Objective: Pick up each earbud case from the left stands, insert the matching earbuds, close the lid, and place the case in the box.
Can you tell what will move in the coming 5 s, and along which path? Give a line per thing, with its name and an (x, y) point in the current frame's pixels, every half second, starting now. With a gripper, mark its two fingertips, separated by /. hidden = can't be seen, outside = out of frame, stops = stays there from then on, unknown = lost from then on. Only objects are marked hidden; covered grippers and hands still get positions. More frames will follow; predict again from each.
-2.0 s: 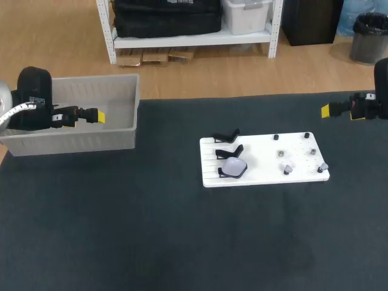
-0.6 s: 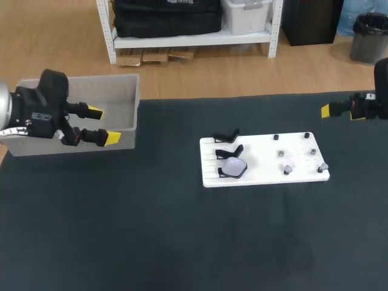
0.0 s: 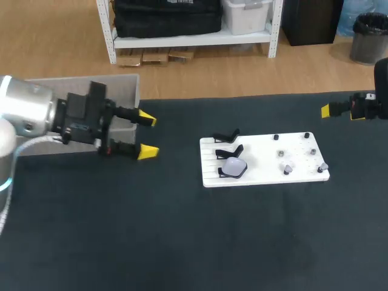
lavender earbud case: (234, 167) (234, 167) (234, 167) (234, 167) (234, 167) (234, 167) (234, 167) (235, 166) (234, 160) (237, 153) (244, 144)
robot's left gripper: (153, 122)/(155, 149) (187, 138)/(194, 168) (193, 146)/(201, 175) (208, 152)/(215, 178) (219, 155)/(223, 176) (225, 159)/(229, 175) (230, 161)/(233, 173) (232, 163)/(234, 175) (233, 166)/(234, 172) (234, 149)/(234, 156) (236, 139)/(237, 147)
robot's right gripper: (324, 115)/(351, 117) (324, 115)/(351, 117) (324, 115)/(351, 117) (324, 115)/(351, 117) (324, 115)/(351, 117) (324, 115)/(351, 117) (324, 115)/(351, 117) (324, 115)/(351, 117) (324, 115)/(351, 117) (324, 115)/(351, 117) (304, 122)/(331, 123)

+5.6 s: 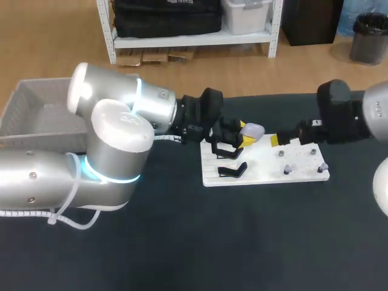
lavender earbud case: (252, 133) (255, 133) (255, 132) (245, 126) (241, 122) (245, 123) stops
robot's left gripper: (251, 133)/(252, 141) (258, 133)/(259, 141) (256, 139)/(257, 146) (244, 129)/(245, 136) (244, 125)/(245, 132) (247, 126)/(249, 134) stops
robot's right gripper: (274, 144)/(300, 143) (266, 143)/(292, 142) (269, 137)/(294, 135) (287, 145)/(314, 138) (309, 161)/(338, 150) (312, 164)/(344, 150) (324, 184)/(355, 166) (316, 181)/(341, 167) (318, 177)/(332, 169) (319, 177)/(333, 169) (320, 175)/(332, 169)

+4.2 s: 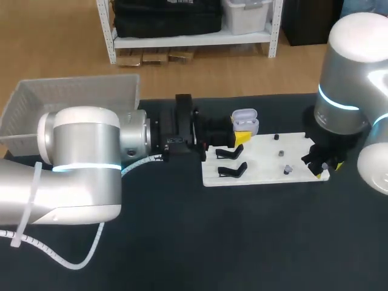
lavender earbud: (324, 167) (324, 167) (324, 167) (324, 167) (324, 167) hidden hidden hidden (324, 162) (309, 158) (301, 155)
robot's right gripper: (318, 176)/(333, 169) (318, 177)/(332, 170) (321, 174)/(333, 169) (323, 175)/(331, 171) (321, 175)/(330, 171) (323, 174)/(328, 171) (326, 165)/(332, 163) (328, 165)/(335, 163) (323, 171)/(330, 170) (306, 163)/(314, 164) (300, 162)/(308, 165)

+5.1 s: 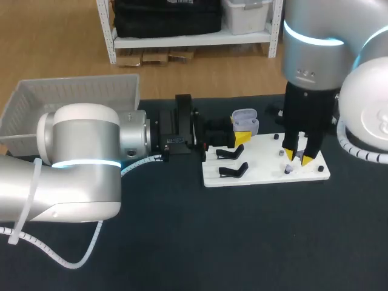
lavender earbud: (300, 155) (275, 125) (263, 119) (254, 118) (247, 117) (247, 118) (248, 119) stops
robot's right gripper: (297, 162)/(305, 165) (275, 133)/(283, 137) (250, 116)/(257, 119) (248, 117)/(254, 120) (247, 120)/(253, 123) (247, 121)/(254, 124) (249, 121)/(255, 124) (249, 123)/(255, 126) (246, 124)/(257, 130) (241, 116)/(261, 125) (253, 129)/(302, 136)

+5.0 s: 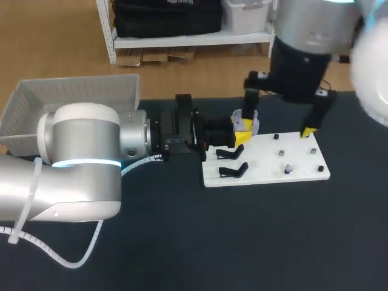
robot's right gripper: (253, 129)/(302, 136) (265, 137)/(311, 147) (280, 140)/(324, 154) (290, 167)/(332, 178) (278, 174)/(304, 183) (280, 167)/(296, 172) (284, 173)/(299, 177) (283, 174)/(296, 177) (285, 174)/(294, 177) stops

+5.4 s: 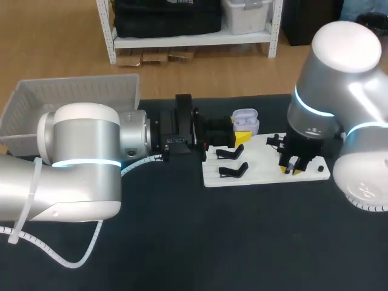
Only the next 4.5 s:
lavender earbud: (290, 167) (299, 157) (296, 141) (278, 125) (258, 113) (249, 115) (248, 117) (246, 119) (244, 121) (243, 123)
robot's right gripper: (287, 172)/(294, 173) (294, 164)/(301, 165) (294, 147)/(301, 147) (276, 130)/(283, 129) (250, 113)/(256, 110) (246, 118)/(252, 114) (244, 123)/(250, 120) (242, 122)/(248, 119) (241, 123)/(247, 120) (241, 125)/(246, 121)

